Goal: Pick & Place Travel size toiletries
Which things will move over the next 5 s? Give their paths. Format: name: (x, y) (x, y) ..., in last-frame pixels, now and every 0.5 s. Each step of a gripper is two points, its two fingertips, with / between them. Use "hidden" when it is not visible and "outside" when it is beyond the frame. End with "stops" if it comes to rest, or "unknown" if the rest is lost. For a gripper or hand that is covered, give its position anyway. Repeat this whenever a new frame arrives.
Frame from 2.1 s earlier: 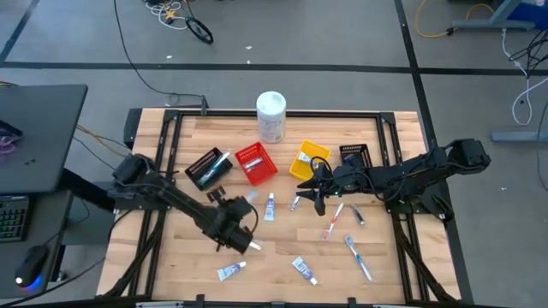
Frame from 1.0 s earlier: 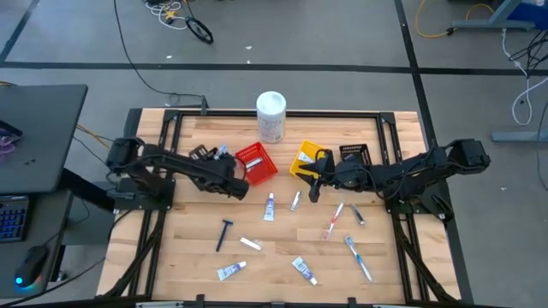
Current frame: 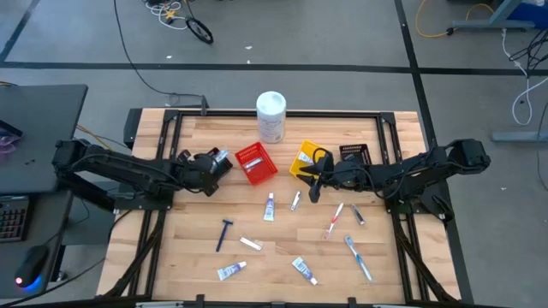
silver nail clipper: (250, 244) (250, 244) (250, 244) (250, 244) (250, 244) (250, 244) (249, 243) (251, 235) (267, 195) (264, 174) (260, 169)
robot's left gripper: (210, 166)/(211, 168) (212, 160)/(218, 166) (211, 163)/(216, 167) (242, 172)/(245, 177) (250, 194)/(251, 202) (256, 229)/(255, 239) (246, 239)/(244, 247) (247, 234)/(246, 238) (267, 195)/(268, 199) (263, 165)/(265, 169) (259, 165)/(263, 171)

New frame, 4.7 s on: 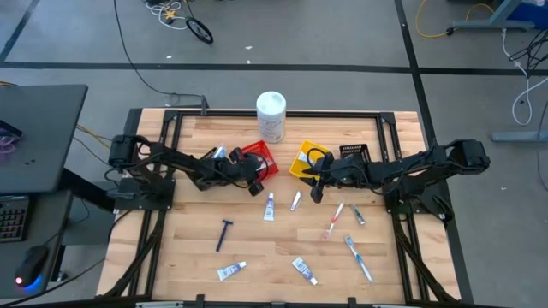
small toothpaste tube: (304, 270) (304, 270) (304, 270) (304, 270) (304, 270) (304, 269) (303, 267) (302, 264) (302, 253) (300, 218) hidden
robot's right gripper: (300, 179)/(302, 172) (301, 185)/(303, 179) (305, 220)/(305, 212) (302, 243)/(301, 234) (302, 272)/(304, 263) (311, 284)/(313, 275) (312, 276)/(316, 265) (310, 271)/(313, 263) (309, 265)/(310, 261) (309, 212)/(312, 207) (314, 175)/(316, 171)

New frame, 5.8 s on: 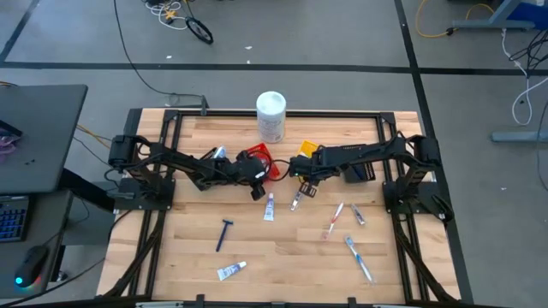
dark blue razor: (223, 235) (223, 235) (223, 235) (223, 235) (223, 235) hidden hidden hidden hidden (235, 222) (256, 199)
robot's left gripper: (266, 171)/(269, 178) (266, 170)/(269, 177) (269, 168)/(272, 175) (279, 182)/(282, 190) (238, 210)/(242, 216) (217, 233)/(222, 238) (218, 231)/(223, 235) (222, 231)/(228, 235) (217, 229)/(222, 232) (232, 220)/(235, 222) (255, 194)/(257, 197)
robot's right gripper: (310, 175)/(313, 169) (304, 180)/(307, 173) (319, 198)/(323, 191) (316, 209)/(320, 202) (296, 205)/(299, 198) (272, 200)/(274, 192) (270, 195)/(273, 187) (270, 195)/(273, 187) (270, 199)/(272, 191) (270, 208)/(272, 201) (305, 220)/(307, 214)

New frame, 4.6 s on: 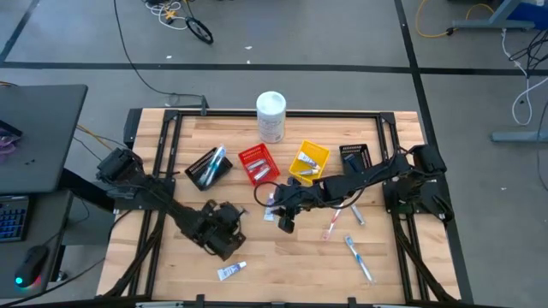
dark blue razor: (235, 222) (261, 194) (287, 172) (298, 163) (300, 163) (301, 164) (301, 166) (301, 167) hidden hidden hidden
robot's left gripper: (237, 217)/(239, 219) (262, 189)/(263, 192) (299, 168)/(299, 171) (302, 162)/(303, 166) (304, 161)/(304, 165) (306, 164)/(307, 167) (306, 164)/(307, 168) (305, 167)/(305, 171) (300, 174)/(301, 179) (288, 168)/(292, 176) (285, 170)/(288, 177)
robot's right gripper: (272, 213)/(273, 206) (318, 212)/(320, 206) (340, 198)/(343, 192) (314, 183)/(318, 178) (302, 176)/(304, 170) (297, 172)/(298, 166) (290, 173)/(291, 168) (290, 175)/(290, 173) (291, 176)/(291, 174) (311, 163)/(312, 162) (349, 173)/(351, 172)

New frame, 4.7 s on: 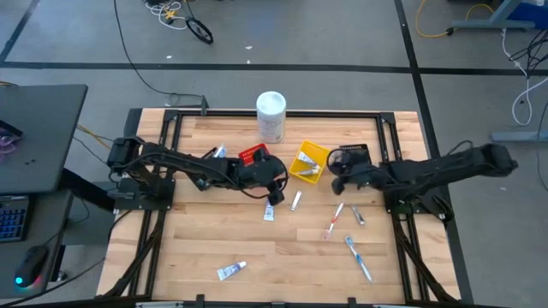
robot's left gripper: (285, 169)/(288, 177) (285, 170)/(288, 177) (285, 170)/(288, 177) (286, 169)/(288, 177) (287, 169)/(290, 176) (288, 173)/(291, 180) (288, 184)/(291, 191) (274, 189)/(279, 195) (275, 189)/(280, 195) (279, 180)/(284, 187) (279, 168)/(283, 174)
robot's right gripper: (330, 166)/(332, 164) (354, 175)/(356, 174) (356, 176)/(358, 175) (355, 176)/(359, 174) (341, 169)/(346, 166) (326, 161)/(329, 158) (329, 157)/(333, 153) (328, 141)/(332, 137) (325, 145)/(329, 141) (322, 184)/(323, 179) (328, 218)/(327, 212)

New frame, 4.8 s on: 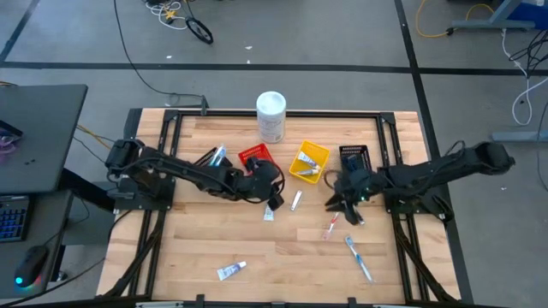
red and white wrapped toothbrush: (334, 221) (334, 220) (333, 220) (318, 209) (301, 186) (295, 173) (298, 177) (298, 180) (297, 180) (295, 181) (292, 180)
robot's left gripper: (279, 172)/(284, 179) (279, 167)/(283, 174) (280, 172)/(284, 178) (280, 179)/(284, 186) (279, 180)/(284, 186) (280, 177)/(285, 183) (296, 186)/(299, 194) (305, 188)/(308, 196) (307, 179)/(311, 187) (307, 185)/(308, 187) (301, 185)/(301, 186)
robot's right gripper: (326, 211)/(325, 206) (332, 226)/(330, 221) (329, 221)/(327, 216) (316, 222)/(315, 220) (298, 174)/(298, 173) (293, 172)/(293, 171) (295, 173)/(295, 172) (296, 180)/(295, 179) (295, 180)/(294, 179) (292, 185)/(291, 184) (289, 187)/(288, 182)

